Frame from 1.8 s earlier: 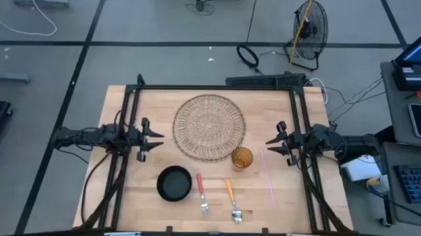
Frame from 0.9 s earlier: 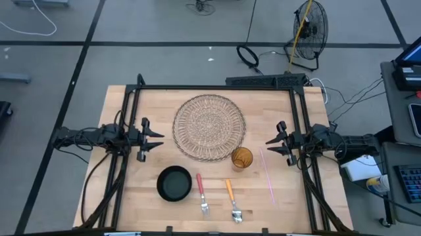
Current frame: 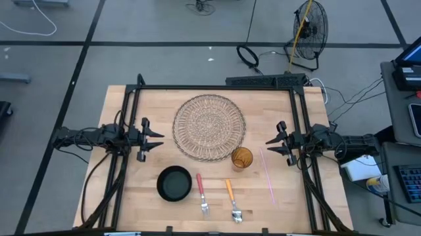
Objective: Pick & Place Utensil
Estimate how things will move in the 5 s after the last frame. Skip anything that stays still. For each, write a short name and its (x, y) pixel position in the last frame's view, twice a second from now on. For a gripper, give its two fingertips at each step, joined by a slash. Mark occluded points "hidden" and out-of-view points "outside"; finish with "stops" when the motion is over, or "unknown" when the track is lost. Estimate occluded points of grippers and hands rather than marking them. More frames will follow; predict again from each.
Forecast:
robot's left gripper: (164, 136)/(164, 143) (164, 136)/(164, 143) (164, 136)/(163, 142) (163, 134)/(162, 140) (165, 137)/(164, 143) (175, 142)/(174, 149) (179, 149)/(178, 156) (175, 161)/(174, 166) (174, 160)/(174, 167) (173, 163)/(173, 173) (172, 166)/(172, 175)

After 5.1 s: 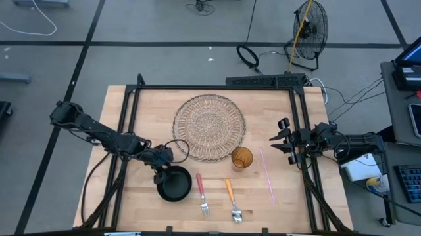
robot's right gripper: (270, 145)/(269, 141) (264, 142)/(264, 138) (253, 145)/(252, 141) (253, 152)/(253, 147) (261, 160)/(261, 156) (259, 163)/(259, 159) stops

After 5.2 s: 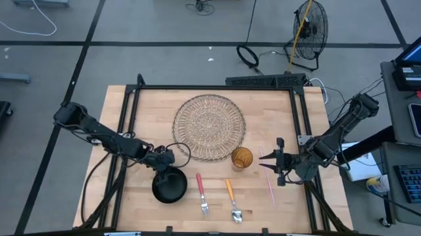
black bowl: (170, 186) (172, 183) (179, 164) (185, 144) (192, 130) (198, 123) (201, 123) stops
robot's left gripper: (173, 170)/(173, 171) (174, 169)/(175, 169) (180, 156)/(180, 157) (188, 127)/(188, 128) (190, 114)/(191, 115) (194, 109)/(194, 110) (197, 112)/(197, 113) stops

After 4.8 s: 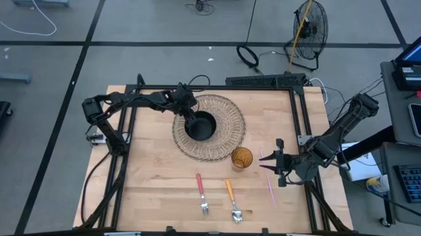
robot's left gripper: (193, 111)/(195, 114) (194, 110)/(195, 113) (193, 103)/(194, 107) (190, 139)/(189, 144) (197, 165)/(196, 169) (202, 179)/(200, 183) (204, 188)/(202, 192) (207, 191)/(204, 194) (207, 186)/(201, 193) (205, 182)/(201, 186) (205, 183)/(200, 188)

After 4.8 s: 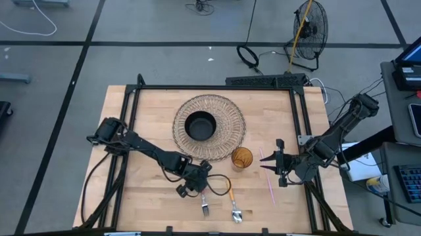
fork with red handle: (203, 195) (201, 196) (200, 197) (200, 198) (200, 196) (201, 194) (201, 191) (201, 189) (201, 188) stops
robot's left gripper: (205, 183)/(201, 187) (203, 185)/(198, 190) (201, 189)/(197, 192) (201, 190)/(198, 193) (199, 188)/(196, 191) (196, 185)/(193, 188) (193, 183)/(191, 185) (193, 182)/(191, 184) (193, 181)/(192, 181) (198, 177)/(194, 183) (207, 181)/(201, 190)

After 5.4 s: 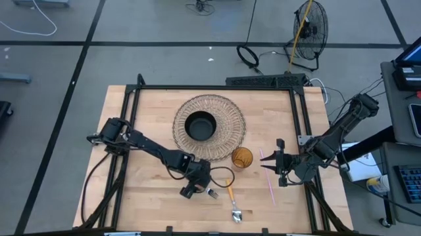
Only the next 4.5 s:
fork with red handle: (201, 186) (202, 185) (201, 184) (198, 181) stops
robot's left gripper: (206, 182)/(201, 190) (202, 184)/(201, 186) (201, 184)/(201, 185) (201, 182)/(201, 183) (199, 181)/(199, 182) (200, 180)/(199, 181) (198, 173)/(194, 181) (196, 178)/(193, 182) stops

